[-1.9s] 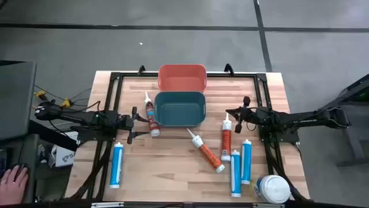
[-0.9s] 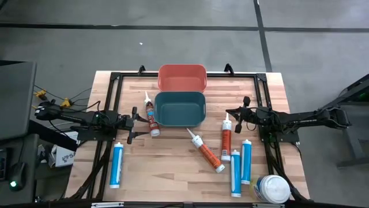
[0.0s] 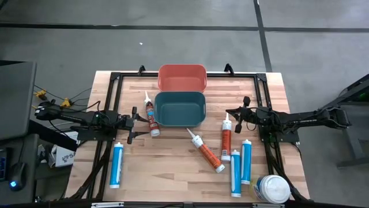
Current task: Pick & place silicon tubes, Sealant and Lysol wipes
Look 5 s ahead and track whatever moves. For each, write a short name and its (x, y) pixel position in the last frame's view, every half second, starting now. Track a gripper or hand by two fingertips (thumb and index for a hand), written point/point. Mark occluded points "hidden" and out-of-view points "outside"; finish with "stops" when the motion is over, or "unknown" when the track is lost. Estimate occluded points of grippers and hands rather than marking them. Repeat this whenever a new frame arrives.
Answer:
robot's left gripper: (150, 122)/(149, 132) (150, 122)/(149, 132) (150, 122)/(149, 132) (150, 122)/(149, 132) (150, 120)/(150, 129) (143, 109)/(146, 117) (136, 110)/(142, 114) (133, 127)/(140, 130) (132, 147)/(141, 149) (123, 159)/(134, 159) (122, 162)/(133, 163)

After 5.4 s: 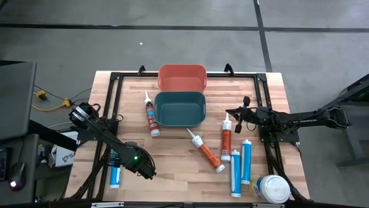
blue sealant tube: (116, 166) (116, 166) (116, 166) (118, 165) (121, 165) (128, 162) (145, 147) (149, 146) (161, 117) (174, 88) (177, 63)
teal plastic bin: (180, 109) (180, 109) (180, 109) (180, 109) (180, 109) (180, 109) (184, 109) (187, 109) stops
robot's left gripper: (121, 163)/(132, 164) (111, 166)/(127, 166) (111, 166)/(126, 166) (114, 164)/(127, 165) (120, 163)/(128, 163) (122, 162)/(129, 163) (145, 145)/(151, 147) (149, 145)/(155, 148) (170, 134)/(175, 142) (182, 84)/(185, 92) (175, 58)/(176, 66)

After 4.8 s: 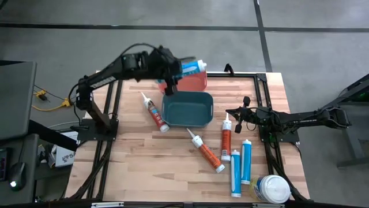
blue sealant tube: (182, 70) (171, 53) (167, 46) (173, 56) (176, 61) (180, 67) (183, 73) (182, 82) (183, 88) stops
hand on the left: outside outside (127, 200)/(120, 188) (140, 191)/(139, 179) (149, 191)/(149, 179) (158, 191)/(159, 179) (166, 190)/(168, 178) (168, 194)/(169, 176) (167, 200)/(170, 181) outside outside
hand on the right: outside outside (135, 200)/(133, 192) (150, 184)/(149, 177) (161, 184)/(159, 178) (173, 184)/(170, 178) (183, 184)/(178, 179) (185, 192)/(181, 187) (187, 202)/(183, 197) outside outside
robot's left gripper: (179, 66)/(180, 74) (170, 49)/(171, 57) (166, 43)/(167, 51) (175, 54)/(176, 61) (180, 62)/(179, 68) (182, 67)/(181, 73) (183, 68)/(183, 75) (183, 66)/(184, 78) (186, 71)/(186, 80) (189, 96)/(190, 96) (189, 121)/(189, 121)

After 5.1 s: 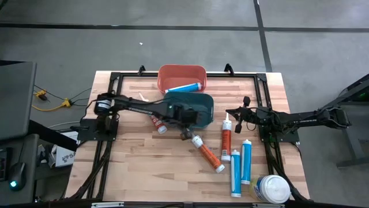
red sealant tube with white nozzle: (153, 114) (153, 114) (153, 114) (153, 114) (153, 115) (152, 115) (151, 116) (150, 117) (148, 119) (141, 126) (135, 132)
robot's left gripper: (186, 122)/(186, 122) (158, 110)/(158, 110) (148, 106)/(148, 106) (144, 104)/(151, 104) (144, 105)/(152, 102) (145, 107)/(153, 104) (148, 109)/(156, 106) (146, 115)/(154, 111) (144, 119)/(150, 117) (136, 125)/(143, 125) (130, 127)/(137, 128)

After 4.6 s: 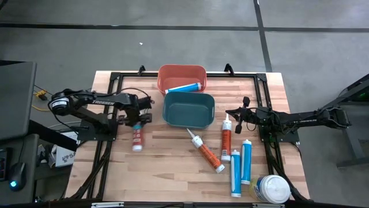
red sealant tube with white nozzle: (138, 129) (134, 132) (134, 132) (136, 128) (139, 122) (142, 117) (143, 106) (150, 99) (167, 96) (176, 97) (187, 98)
robot's left gripper: (132, 128)/(140, 128) (130, 126)/(137, 128) (131, 126)/(137, 128) (131, 124)/(137, 126) (135, 118)/(141, 122) (143, 111)/(148, 115) (145, 98)/(149, 103) (153, 89)/(158, 96) (172, 88)/(175, 95) (182, 89)/(184, 96) (194, 90)/(195, 97)

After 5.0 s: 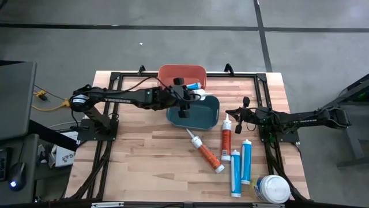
red sealant tube with white nozzle: (187, 98) (193, 101) (187, 102) (182, 103) (181, 104) stops
teal plastic bin: (193, 111) (193, 111) (186, 110) (180, 110) stops
robot's left gripper: (194, 90)/(195, 97) (199, 95)/(200, 102) (192, 97)/(193, 103) (189, 97)/(190, 104) (187, 92)/(190, 105) (186, 88)/(189, 99) (182, 97)/(182, 98) (171, 105)/(171, 105) (161, 110)/(161, 110) (156, 114)/(156, 114) (153, 115)/(153, 115)

